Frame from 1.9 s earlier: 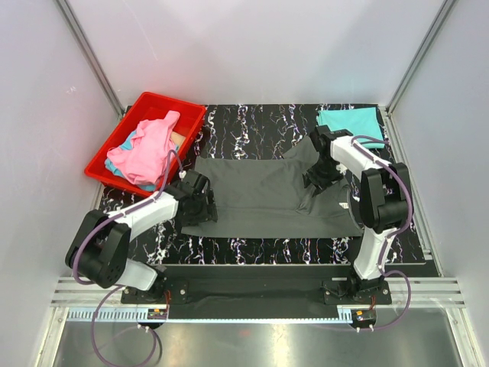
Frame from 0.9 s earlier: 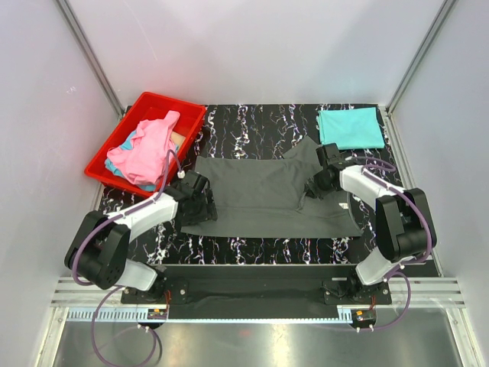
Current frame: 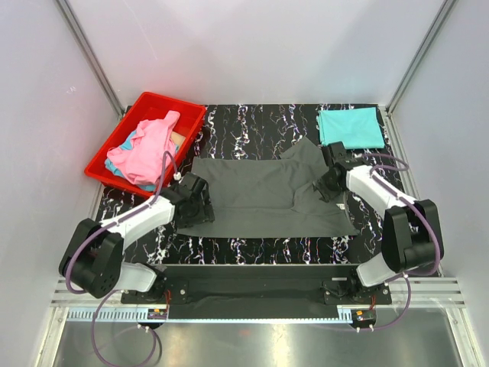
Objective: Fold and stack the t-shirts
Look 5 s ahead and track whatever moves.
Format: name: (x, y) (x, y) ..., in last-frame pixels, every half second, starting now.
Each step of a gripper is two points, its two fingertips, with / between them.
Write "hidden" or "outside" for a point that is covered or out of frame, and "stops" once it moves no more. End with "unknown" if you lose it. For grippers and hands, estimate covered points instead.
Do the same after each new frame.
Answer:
robot's left gripper: (193, 225)/(211, 220) (199, 231)/(217, 225) (195, 164)/(212, 161) (205, 160)/(219, 163) (207, 160)/(220, 165) (208, 160)/(220, 166) (202, 161)/(213, 168) (205, 156)/(214, 163) (202, 159)/(210, 166) (205, 162)/(205, 162) (199, 158)/(199, 158)
robot's right gripper: (317, 191)/(322, 198) (343, 219)/(347, 227) (339, 149)/(346, 156) (316, 138)/(322, 139) (313, 136)/(318, 136) (311, 141)/(313, 141) (311, 140)/(311, 140) (316, 119)/(316, 119) (316, 123)/(316, 123) (317, 124)/(317, 124) (330, 137)/(330, 137)

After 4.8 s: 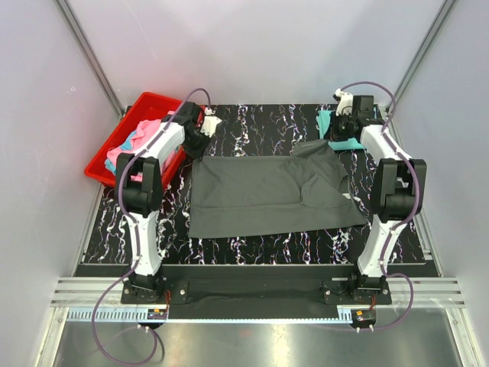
dark gray t-shirt: (275, 193) (275, 193) (275, 198) (276, 203) (277, 205) (278, 205) (284, 206) (285, 206) (281, 205) stops
robot's left gripper: (200, 159)/(200, 159) (198, 163)/(198, 163) (193, 175)/(193, 175) (197, 193)/(199, 194) (190, 184)/(203, 188) (201, 198)/(211, 199) (188, 190)/(201, 190) (198, 185)/(211, 186) (203, 186)/(204, 186) (198, 185)/(207, 185) (199, 173)/(211, 173)
robot's right gripper: (326, 137)/(326, 137) (336, 138)/(336, 138) (346, 166)/(346, 166) (344, 194)/(344, 194) (342, 193)/(348, 197) (330, 193)/(334, 196) (345, 201)/(349, 204) (347, 175)/(354, 181) (359, 183)/(359, 183) (361, 185)/(365, 189) (348, 177)/(355, 184)

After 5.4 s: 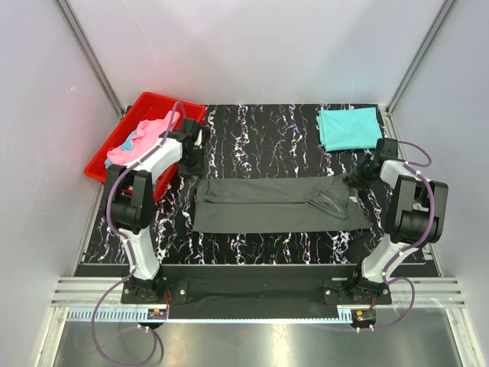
robot's left gripper: (192, 178)/(201, 178) (203, 185)/(204, 185) (203, 179)/(204, 179) (204, 180)/(209, 179) (202, 181)/(207, 180) (203, 180)/(203, 180) (203, 163)/(203, 163) (193, 173)/(198, 172) (207, 183)/(215, 183) (205, 193)/(207, 193) (196, 194)/(201, 194)
robot's right gripper: (346, 179)/(350, 184) (347, 181)/(349, 183) (351, 183)/(351, 183) (352, 183)/(352, 183) (352, 183)/(352, 183) (352, 183)/(352, 183) (355, 181)/(355, 181) stops

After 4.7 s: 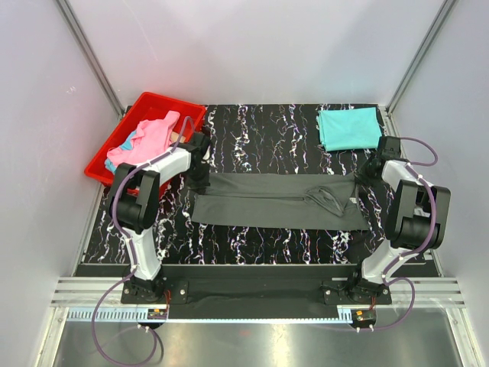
robot's left gripper: (203, 194)/(203, 194) (193, 193)/(199, 193) (205, 184)/(211, 183) (198, 192)/(207, 191) (198, 183)/(208, 182) (204, 176)/(215, 174) (210, 180)/(220, 178) (211, 185)/(220, 183) (210, 185)/(220, 183) (208, 184)/(219, 182) (205, 185)/(216, 183)
robot's right gripper: (356, 181)/(356, 181) (355, 180)/(355, 180) (355, 171)/(362, 177) (302, 183)/(315, 184) (304, 190)/(317, 189) (308, 195)/(318, 192) (317, 194)/(318, 193) (308, 191)/(308, 191) (303, 199)/(309, 198) (310, 182)/(310, 182) (305, 202)/(305, 202)

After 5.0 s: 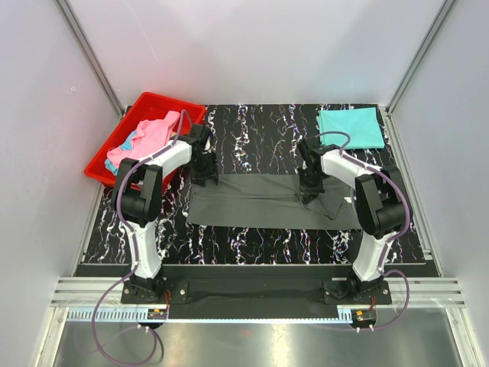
robot's left gripper: (205, 185)/(216, 183) (211, 179)/(223, 177) (210, 185)/(222, 182) (209, 184)/(222, 182) (209, 185)/(223, 182) (209, 184)/(223, 180) (199, 178)/(213, 175) (192, 189)/(201, 187) (197, 187)/(203, 186) (199, 186)/(199, 186) (195, 187)/(195, 187)
robot's right gripper: (305, 202)/(305, 202) (326, 179)/(335, 182) (350, 167)/(359, 173) (347, 171)/(352, 175) (352, 173)/(352, 173) (353, 173)/(353, 173) (355, 161)/(361, 167) (351, 154)/(354, 157) (346, 158)/(349, 160) stops

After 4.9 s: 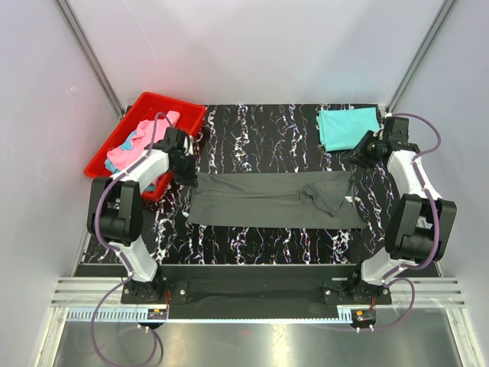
robot's left gripper: (197, 185)/(197, 185) (193, 187)/(199, 186) (197, 189)/(198, 188) (196, 188)/(200, 187) (198, 186)/(198, 186) (199, 184)/(199, 184) (193, 194)/(193, 194) (188, 195)/(191, 194) (198, 173)/(204, 173) (198, 191)/(207, 191) (180, 201)/(191, 199)
robot's right gripper: (346, 158)/(349, 160) (346, 158)/(349, 160) (346, 158)/(349, 160) (346, 158)/(349, 160) (346, 158)/(349, 160) (346, 158)/(349, 160) (346, 158)/(349, 160) (346, 158)/(349, 160) (331, 180)/(334, 182) (332, 190)/(335, 192) (324, 178)/(328, 181)

